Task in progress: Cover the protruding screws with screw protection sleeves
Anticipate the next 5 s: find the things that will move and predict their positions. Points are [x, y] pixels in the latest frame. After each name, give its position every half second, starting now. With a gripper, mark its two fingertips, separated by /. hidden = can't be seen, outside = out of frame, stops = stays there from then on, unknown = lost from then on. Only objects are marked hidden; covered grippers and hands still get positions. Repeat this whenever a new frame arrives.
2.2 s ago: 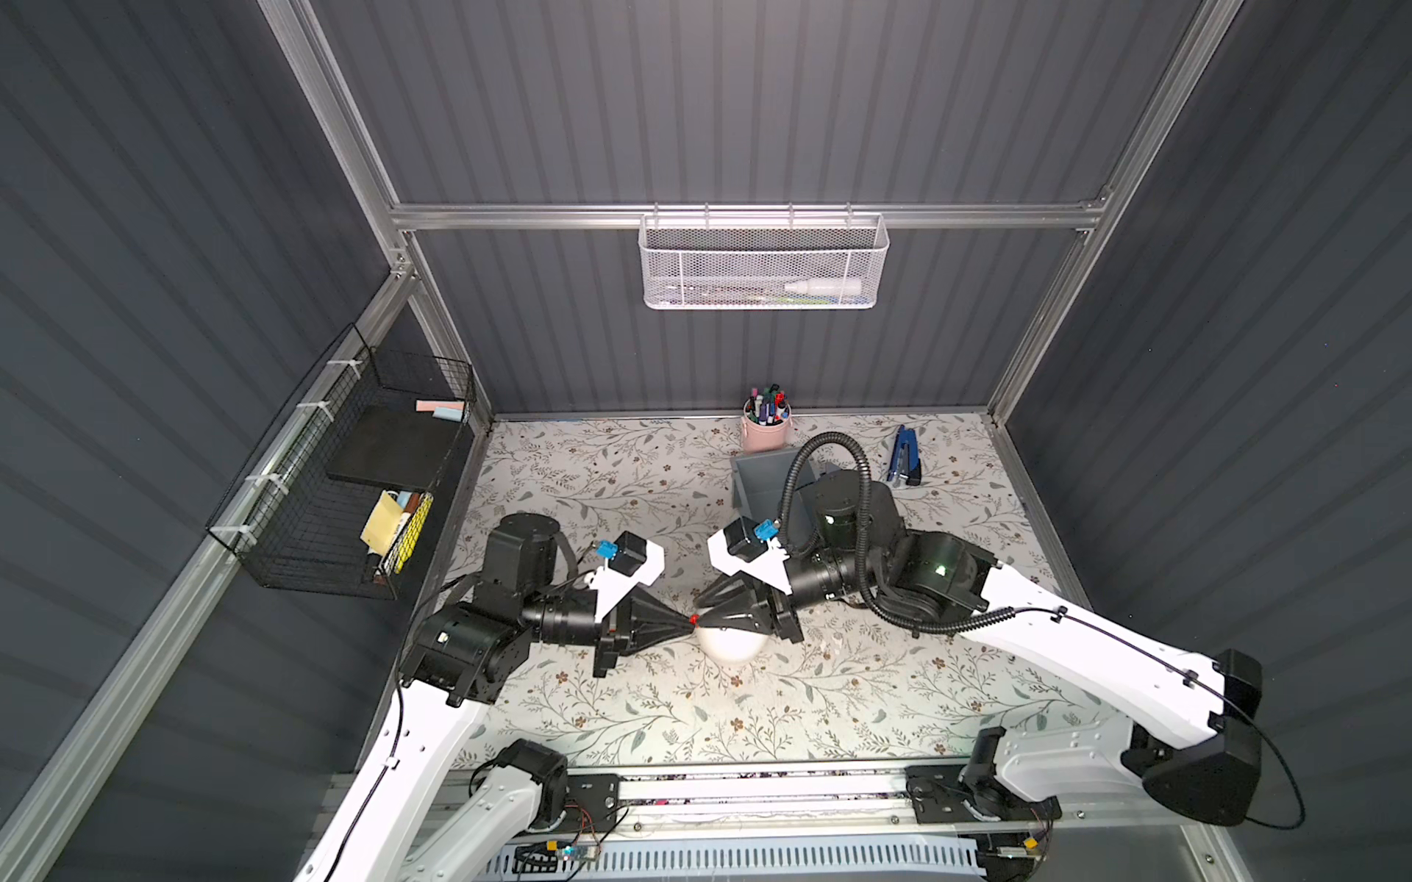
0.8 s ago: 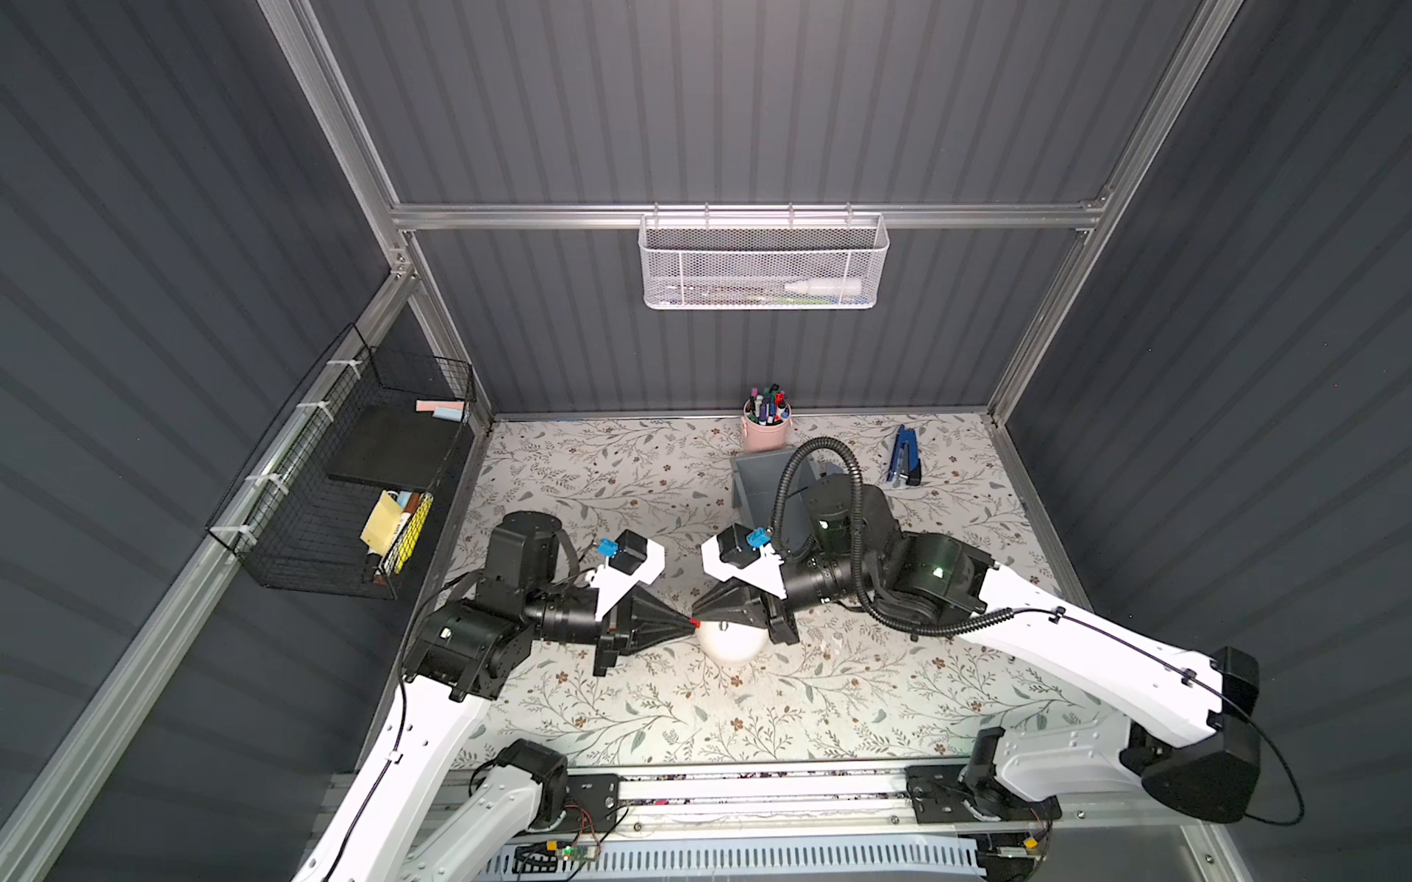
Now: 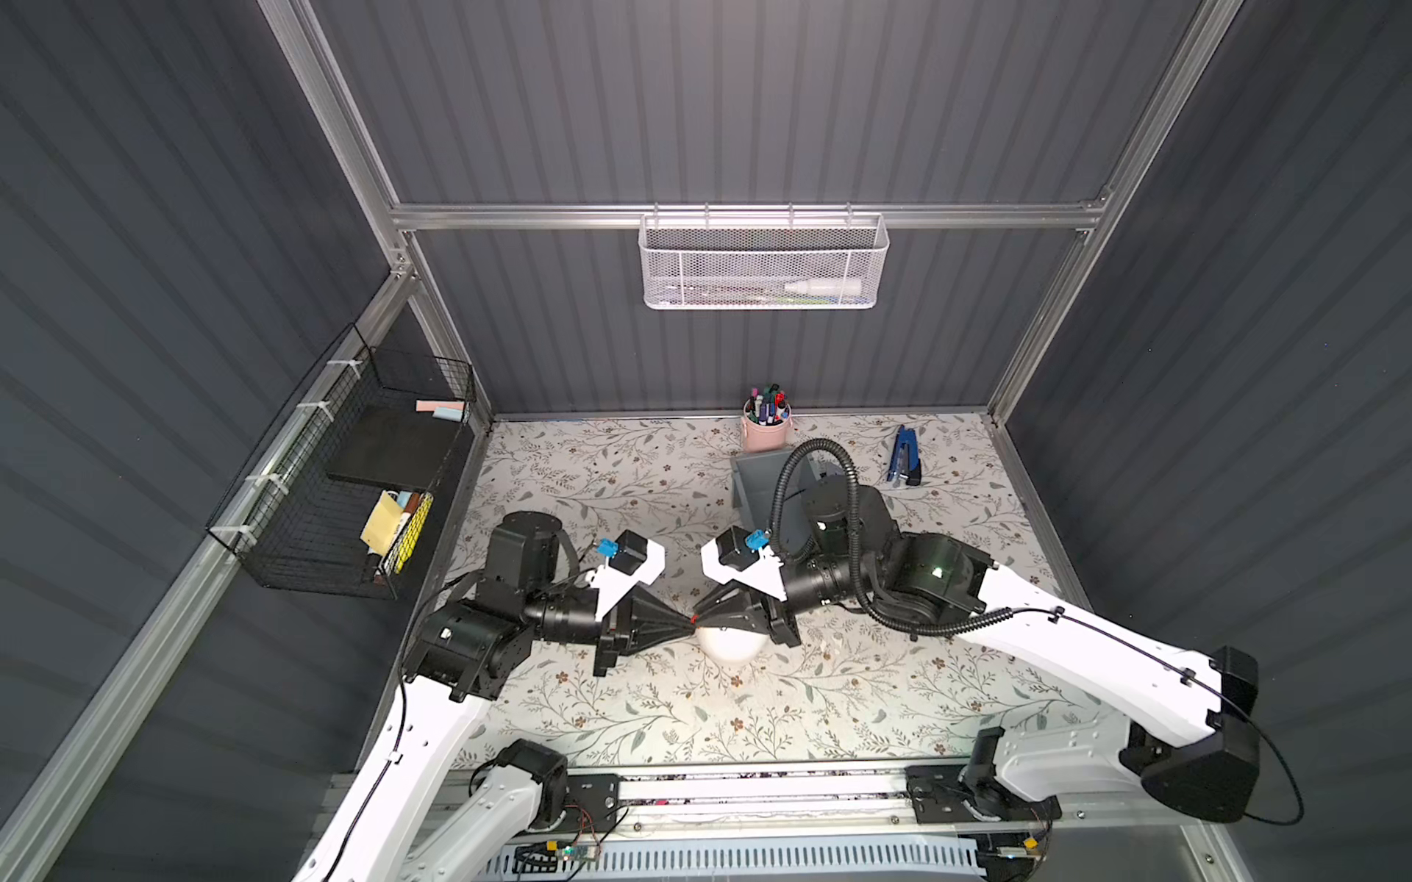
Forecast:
red screw sleeve: [695, 622] [696, 622] [700, 619] [705, 606] [711, 591] stops
robot's left gripper: [693, 625]/[693, 629] [694, 624]/[694, 628] [686, 593]/[694, 661] [660, 584]/[684, 653] [654, 577]/[682, 644] stops
robot's right gripper: [697, 622]/[696, 612] [698, 621]/[698, 615] [699, 614]/[699, 614] [707, 599]/[707, 599] [719, 578]/[719, 578] stops

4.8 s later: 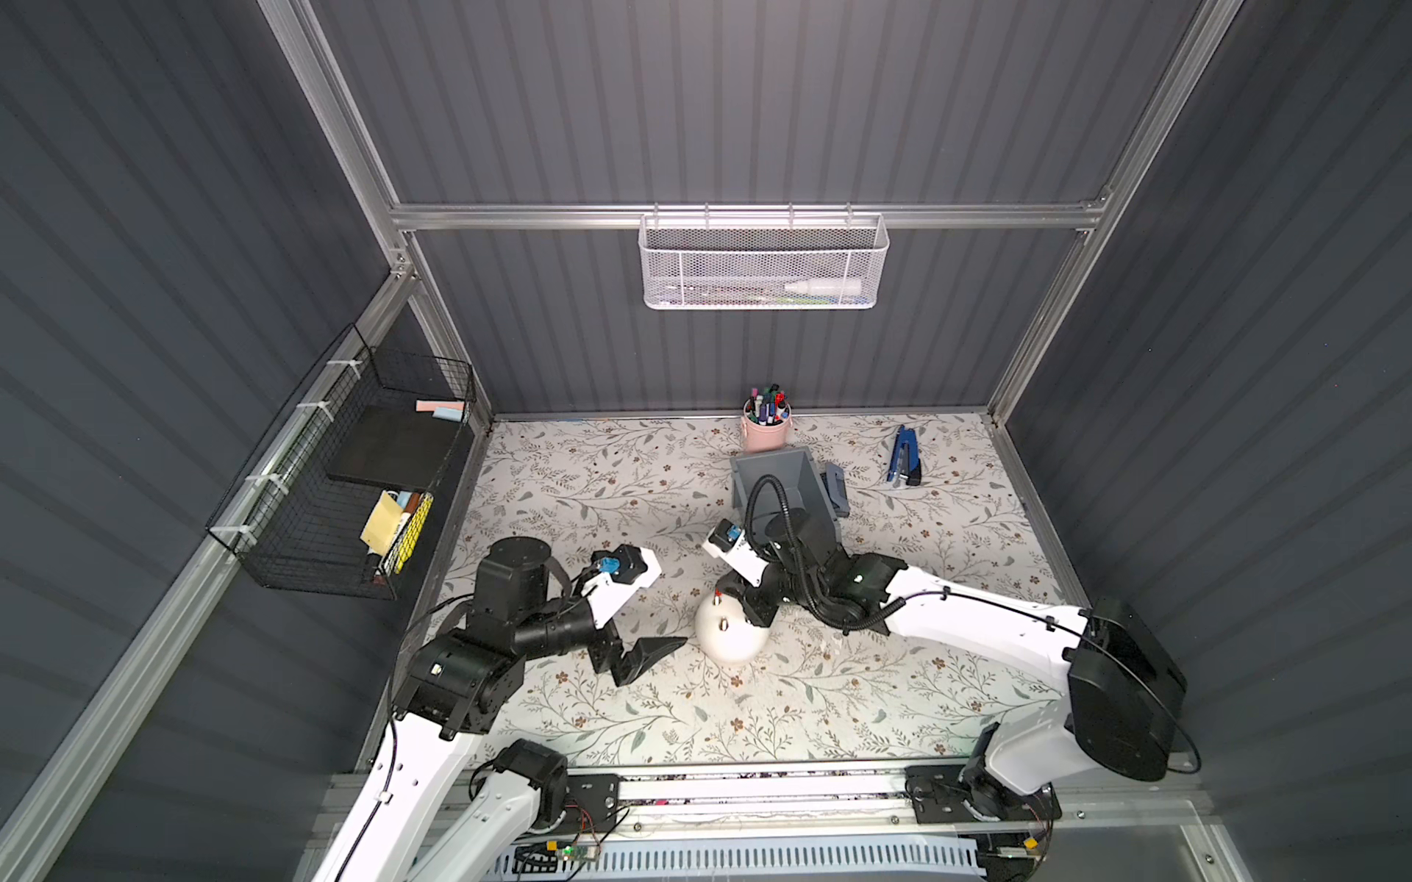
robot's left gripper: [654, 573]/[683, 637] [656, 573]/[684, 638] [656, 573]/[684, 637] [656, 573]/[684, 637] [656, 573]/[685, 637] [656, 573]/[685, 637] [656, 573]/[685, 637] [656, 573]/[685, 637] [656, 573]/[685, 637] [657, 573]/[685, 637] [641, 560]/[681, 605]
robot's right gripper: [719, 586]/[719, 586] [717, 588]/[717, 588] [717, 589]/[717, 589] [716, 590]/[716, 590] [715, 592]/[716, 591] [715, 603]/[724, 584] [712, 593]/[717, 584] [713, 595]/[724, 576] [714, 585]/[716, 582] [716, 588]/[723, 577] [786, 534]/[798, 529]

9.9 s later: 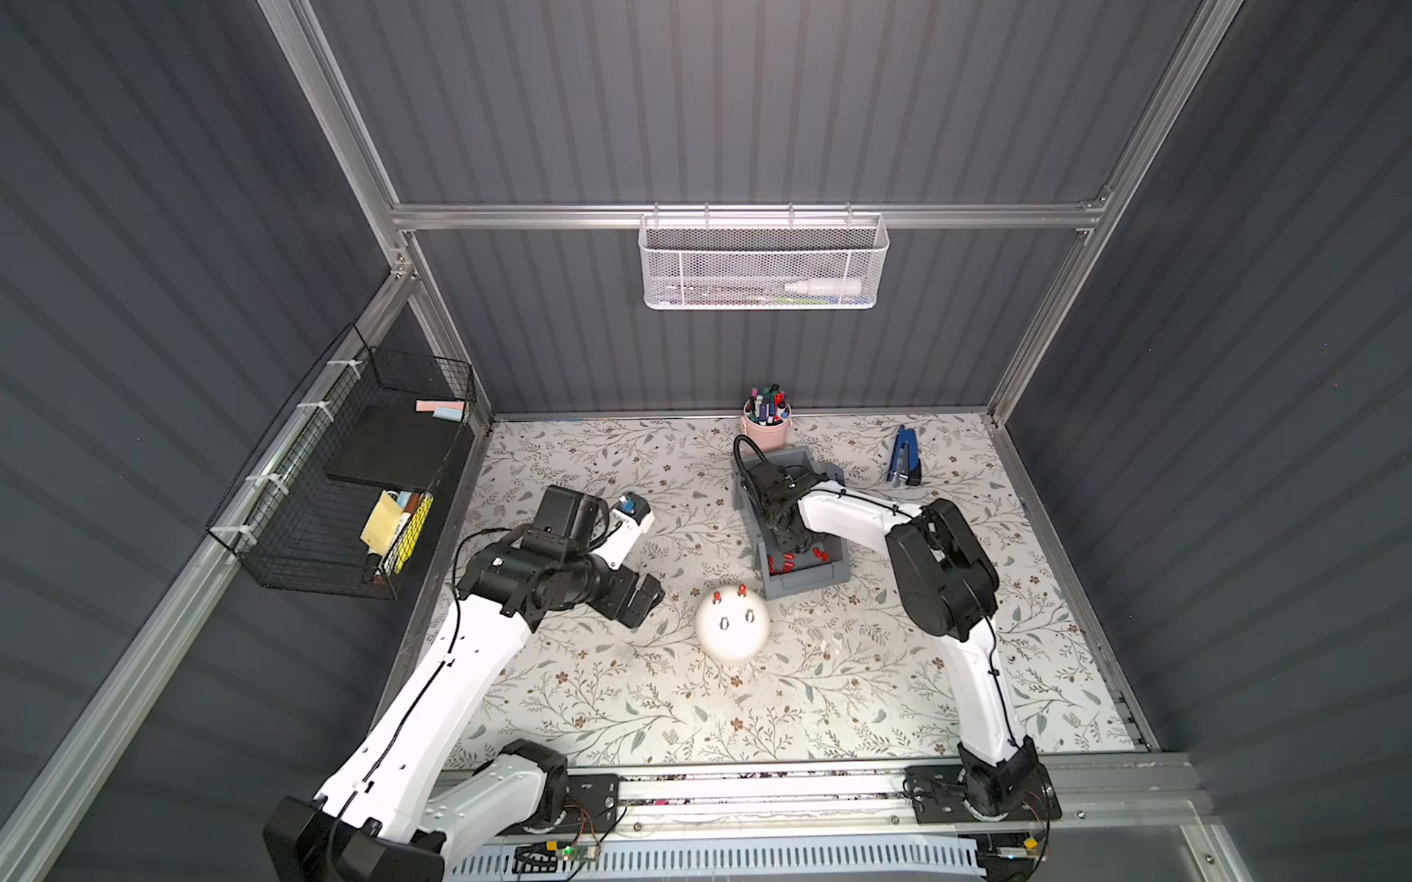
red screw sleeve: [788, 558] [788, 552] [787, 530] [772, 499] [754, 491] [736, 497] [720, 508] [708, 522] [705, 519] [697, 559] [687, 618]
robot's left gripper: [610, 565]/[660, 596] [610, 565]/[661, 596] [616, 565]/[665, 596] [640, 561]/[686, 589] [683, 560]/[706, 579] [706, 542]/[716, 565] [707, 526]/[712, 548] [704, 516]/[707, 534] [705, 522]/[706, 526] [701, 553]/[702, 556] [684, 625]/[685, 628]
robot's right gripper: [808, 532]/[813, 530] [809, 531]/[810, 530] [798, 506]/[799, 506] [780, 482]/[780, 481] [727, 493]/[728, 492] [724, 488]/[724, 488] [725, 497]/[725, 497] [709, 517]/[709, 516] [705, 516]/[705, 516] [716, 536]/[718, 507] [704, 570]/[705, 549]

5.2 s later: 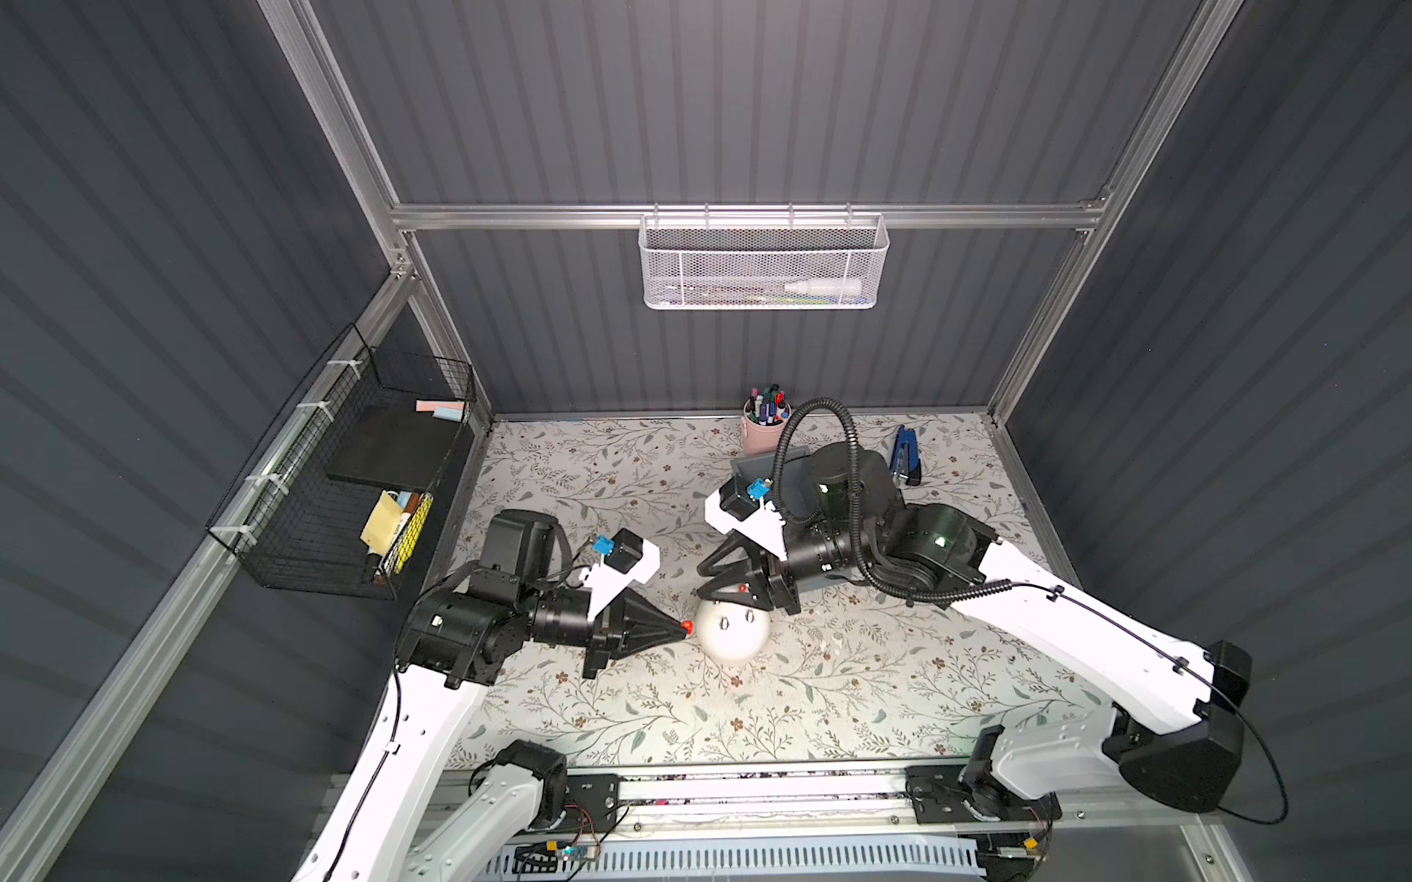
red screw sleeve: [686, 626] [686, 628] [686, 628] [684, 628] [684, 628] [684, 628] [685, 628] [701, 620] [726, 598] [724, 604] [721, 613]
robot's left gripper: [683, 629]/[683, 632] [682, 632]/[682, 635] [681, 631]/[682, 634] [682, 630]/[682, 633] [682, 630]/[682, 633] [682, 629]/[682, 632] [682, 629]/[682, 632] [666, 597]/[682, 665] [639, 568]/[673, 629] stops
robot's right gripper: [700, 593]/[700, 573] [689, 614]/[688, 593] [688, 623]/[687, 606] [688, 625]/[687, 616] [688, 627]/[687, 620] [686, 627]/[686, 619] [685, 624]/[685, 623] [703, 613]/[703, 613] [727, 593]/[727, 593] [724, 601]/[724, 601] [723, 608]/[723, 608]

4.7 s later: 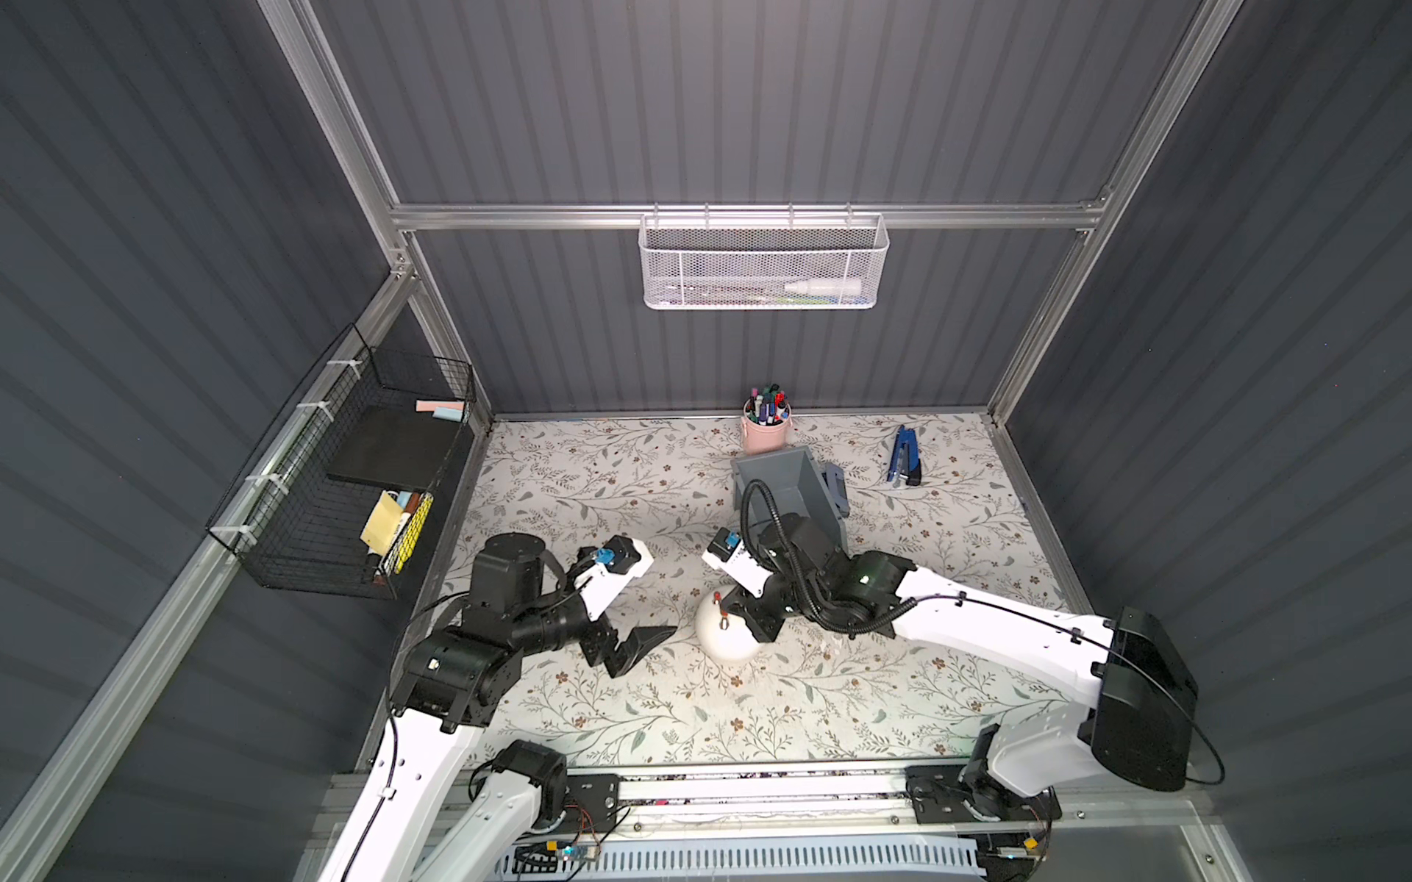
robot's left gripper: [639, 568]/[673, 627] [639, 568]/[673, 627] [640, 568]/[674, 626] [640, 568]/[674, 626] [640, 568]/[674, 626] [640, 567]/[675, 624] [645, 569]/[679, 621] [652, 559]/[687, 601] [652, 573]/[688, 609] [642, 576]/[676, 620] [641, 579]/[674, 623]
robot's right gripper: [724, 605]/[724, 605] [723, 611]/[723, 611] [724, 610]/[724, 610] [725, 617]/[725, 617] [725, 623]/[733, 610] [727, 619]/[731, 614] [728, 621]/[741, 602] [790, 534]/[813, 522] [807, 551]/[824, 548] [788, 549]/[808, 545] [770, 568]/[789, 562]

